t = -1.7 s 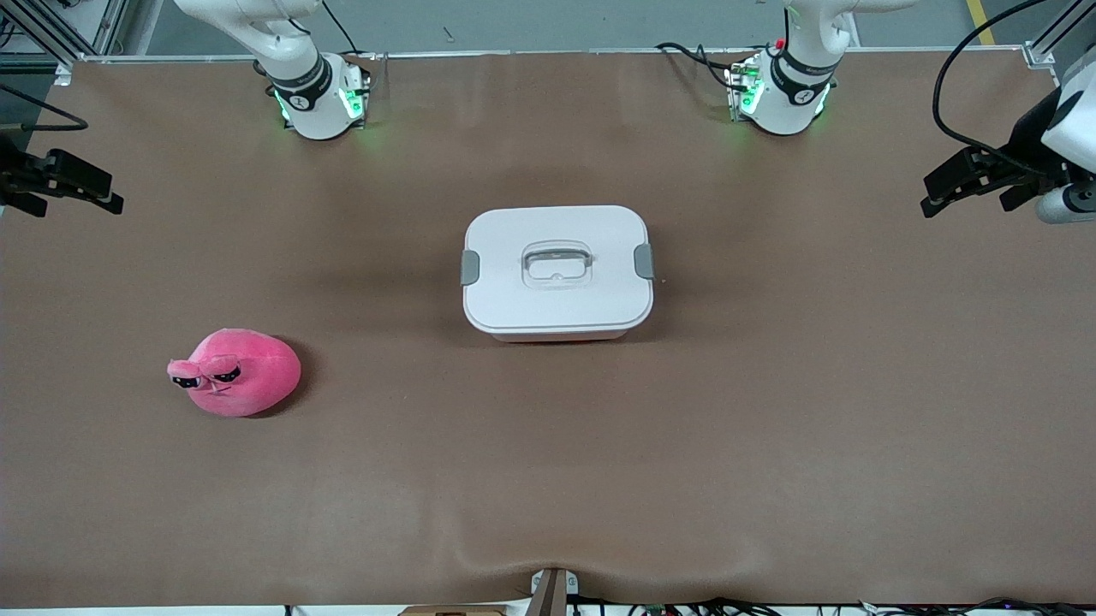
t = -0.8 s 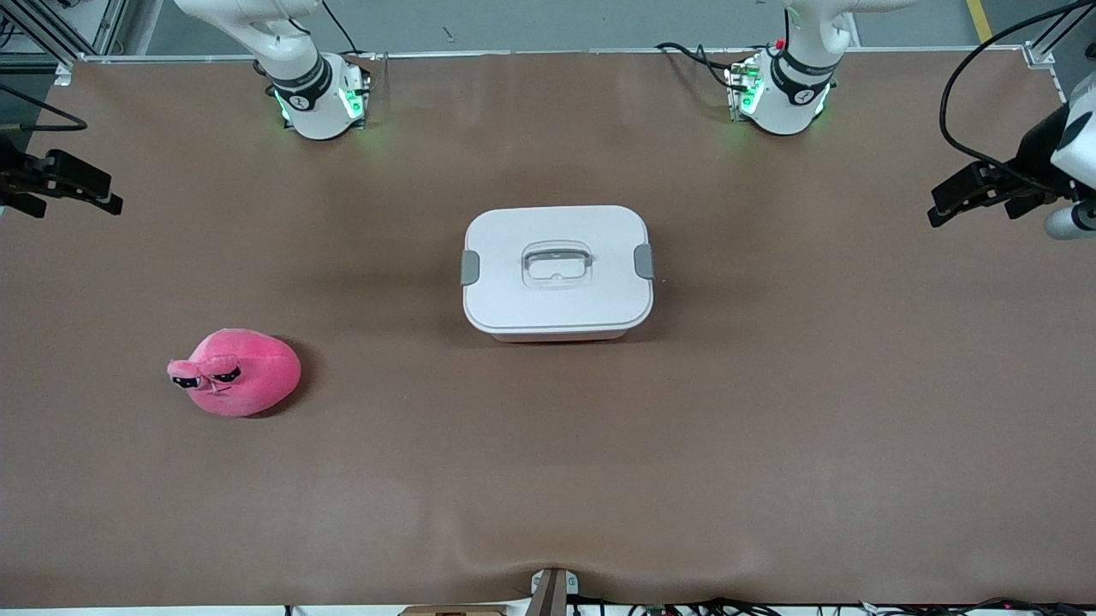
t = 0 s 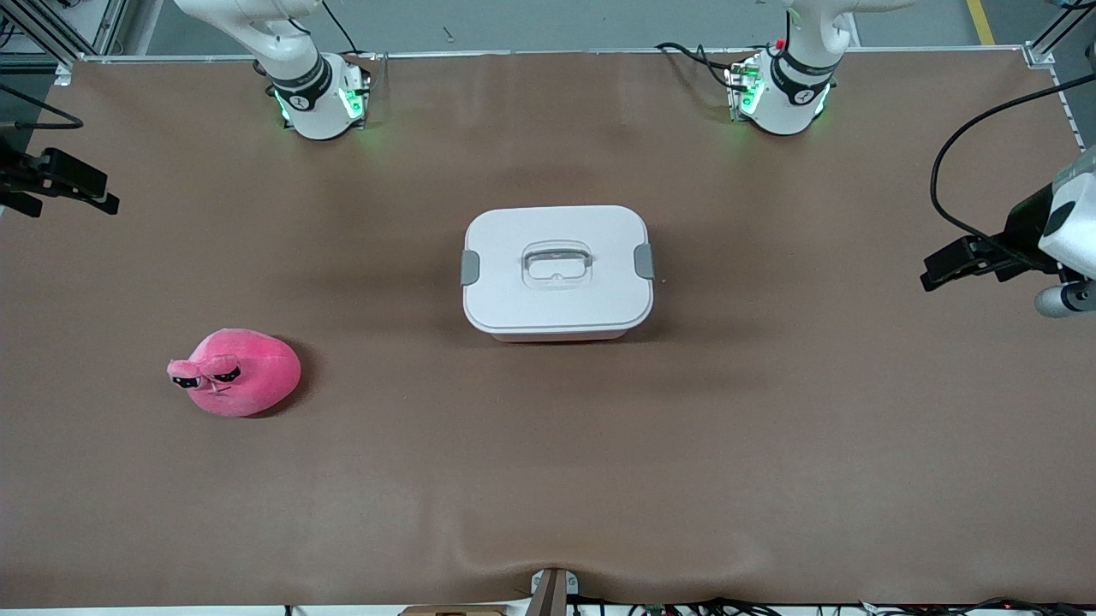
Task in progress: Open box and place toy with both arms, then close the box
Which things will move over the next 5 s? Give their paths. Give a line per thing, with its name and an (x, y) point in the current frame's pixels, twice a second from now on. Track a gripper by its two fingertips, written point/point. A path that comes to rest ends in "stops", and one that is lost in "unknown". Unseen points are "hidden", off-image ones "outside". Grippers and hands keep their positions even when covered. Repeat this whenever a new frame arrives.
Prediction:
robot's left gripper: (927, 284)/(995, 275) (889, 308)/(949, 288) (838, 317)/(892, 289) (777, 315)/(824, 279) (727, 308)/(767, 265) (663, 299)/(691, 250) (614, 290)/(632, 239) (586, 281)/(595, 229) (559, 276)/(560, 226) stops
robot's right gripper: (43, 210)/(114, 207) (43, 210)/(114, 207) (43, 210)/(115, 207) (44, 211)/(116, 208) (112, 258)/(178, 251) (133, 302)/(195, 294) (140, 343)/(198, 322) (183, 368)/(234, 342) (198, 372)/(248, 346) (209, 366)/(253, 342) (228, 363)/(237, 359)

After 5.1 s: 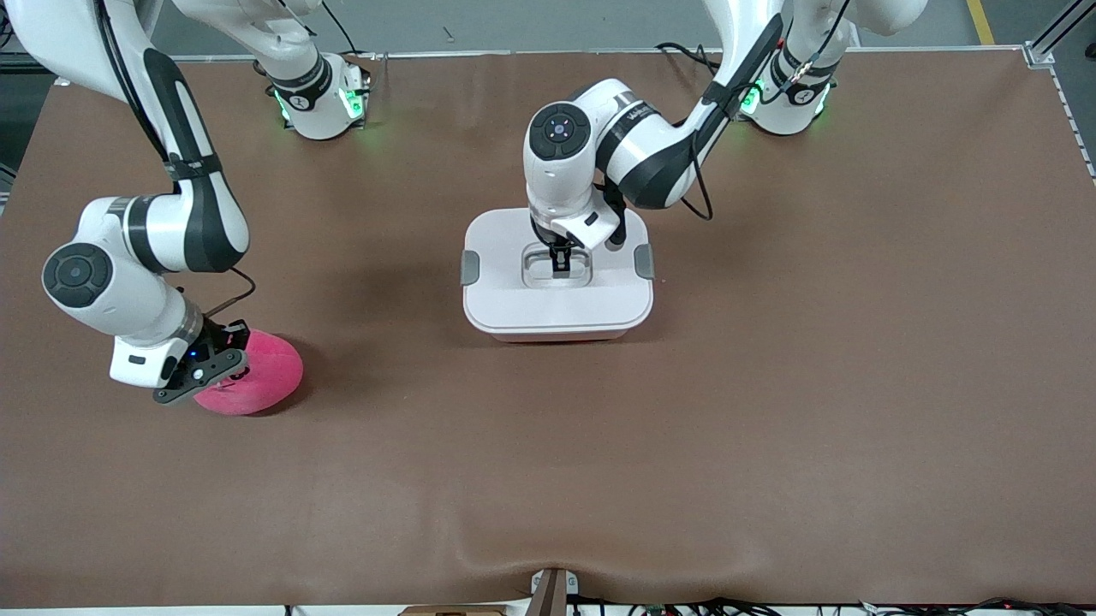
white box lid with handle: (557, 269) (557, 268) (557, 267) (558, 262) (560, 255) (594, 271) (638, 291) (702, 316) (751, 333) (778, 342) (776, 341)
pink plush toy: (243, 371) (226, 379) (208, 386) (221, 379) (250, 365) (293, 333) (338, 302) (394, 276) (455, 260) (472, 257) (499, 266)
robot's left gripper: (559, 272)/(557, 235) (554, 265)/(553, 250) (554, 259)/(553, 256) (554, 256)/(554, 253) (556, 248)/(556, 245) (579, 260)/(579, 257) (638, 285)/(638, 281) (706, 311)/(706, 307) (759, 330)/(759, 326) (784, 336)/(784, 332) (783, 336)/(783, 332)
robot's right gripper: (227, 365)/(234, 361) (207, 374)/(214, 370) (180, 368)/(185, 361) (183, 364)/(185, 357) (238, 333)/(236, 326) (310, 284)/(307, 278) (323, 267)/(320, 260) (396, 231)/(394, 224) (471, 214)/(469, 208) (488, 214)/(482, 200) (488, 210)/(472, 164)

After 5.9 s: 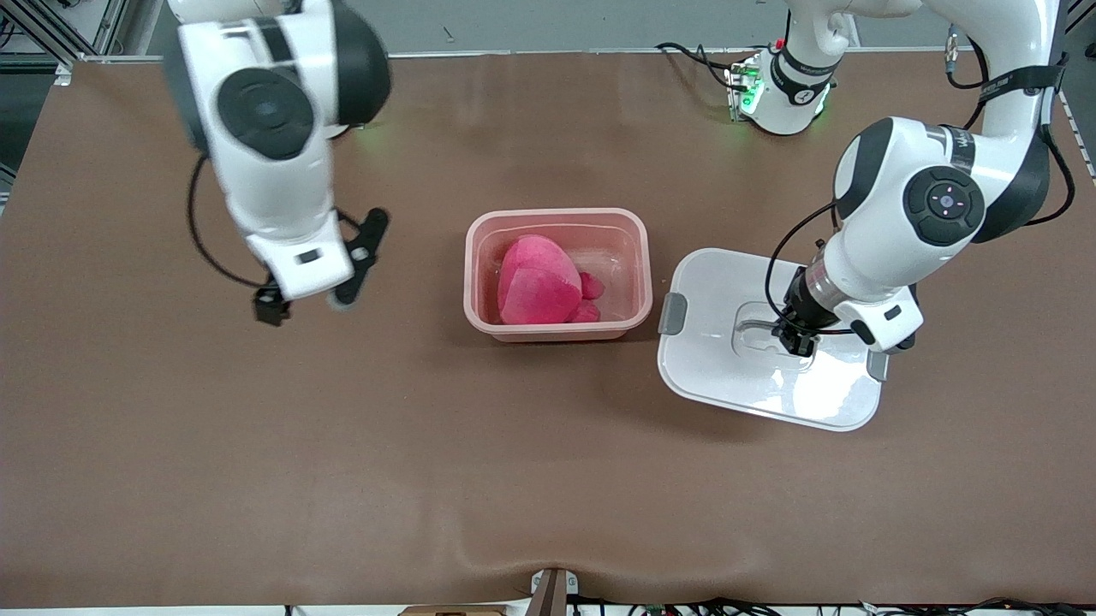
white box lid with handle: (772, 339) (721, 320) (670, 302) (626, 288) (585, 279) (565, 270) stops
robot's left gripper: (777, 334)/(777, 330) (730, 319)/(730, 314) (672, 296)/(672, 292) (622, 283)/(622, 279) (583, 273)/(582, 270) (563, 260)/(563, 257) (557, 259)/(557, 256) stops
robot's right gripper: (280, 313)/(308, 256) (145, 327)/(202, 280) (78, 268)/(148, 244) (84, 239)/(155, 231) (74, 234)/(139, 230) (55, 227)/(123, 223) (35, 218)/(104, 216) (38, 215)/(106, 213) (41, 215)/(108, 212) (54, 216)/(122, 212) (78, 222)/(146, 214)

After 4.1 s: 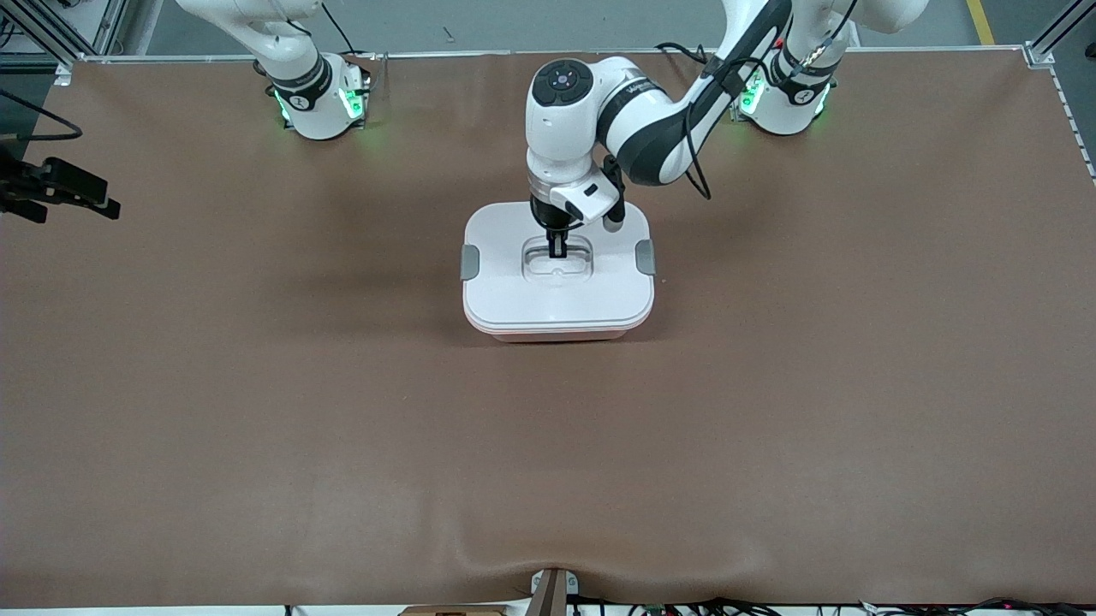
robot's left gripper: (554, 256)/(554, 252) (554, 259)/(554, 256) (552, 260)/(552, 257) (554, 262)/(554, 259) (554, 263)/(554, 259) (555, 274)/(553, 243) (599, 297)/(605, 250) (673, 321)/(693, 271) (744, 339)/(778, 292) (786, 352)/(824, 307) (825, 359)/(868, 317)
robot's right gripper: (48, 216)/(116, 212) (59, 217)/(127, 212) (84, 223)/(152, 214) (88, 224)/(156, 214) (97, 226)/(165, 216) stops

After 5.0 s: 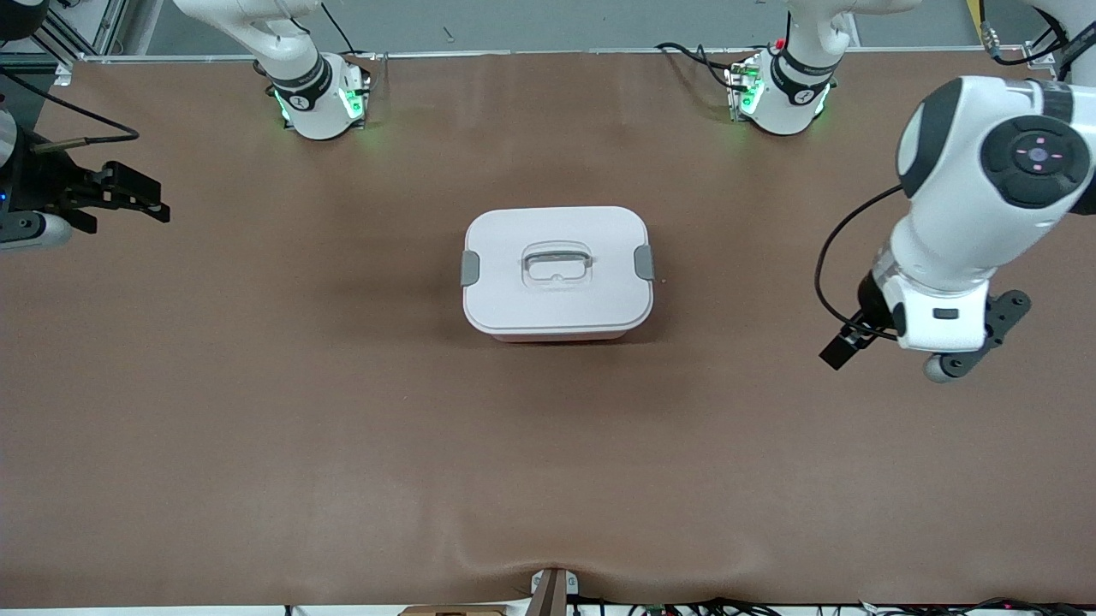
robot's left gripper: (830, 360)/(873, 318) (865, 341)/(914, 303) (934, 288)/(992, 256) (950, 236)/(1016, 215) (952, 201)/(1023, 187) (966, 186)/(1038, 175) (966, 184)/(1040, 175) (962, 185)/(1037, 180) (958, 189)/(1032, 183) stops

